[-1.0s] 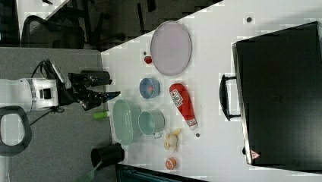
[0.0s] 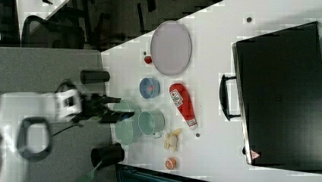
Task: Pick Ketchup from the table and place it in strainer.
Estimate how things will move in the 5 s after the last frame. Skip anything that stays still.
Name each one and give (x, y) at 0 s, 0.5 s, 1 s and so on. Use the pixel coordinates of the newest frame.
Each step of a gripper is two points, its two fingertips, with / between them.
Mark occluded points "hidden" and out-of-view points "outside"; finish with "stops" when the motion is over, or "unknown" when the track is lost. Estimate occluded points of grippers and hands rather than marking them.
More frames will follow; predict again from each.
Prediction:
red ketchup bottle: (183, 105) (183, 105) (183, 105) (183, 104) (181, 103) (158, 101) (126, 99) (125, 106) (126, 113) (127, 121) (127, 122)
black robot gripper: (121, 100)/(134, 114) (141, 99)/(152, 108) (161, 98)/(170, 103) (179, 97)/(186, 98) (181, 100)/(189, 102) (161, 100)/(169, 101) (129, 98)/(137, 99) (123, 107)/(131, 108) (120, 116)/(127, 117) (116, 126)/(123, 127) (115, 124)/(125, 128)

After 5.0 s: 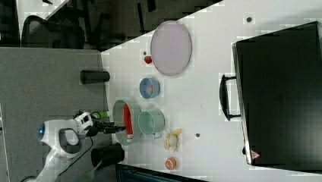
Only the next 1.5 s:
black robot gripper: (115, 124)/(126, 128) (111, 107)/(124, 119) (111, 100)/(123, 119) (114, 107)/(124, 131)

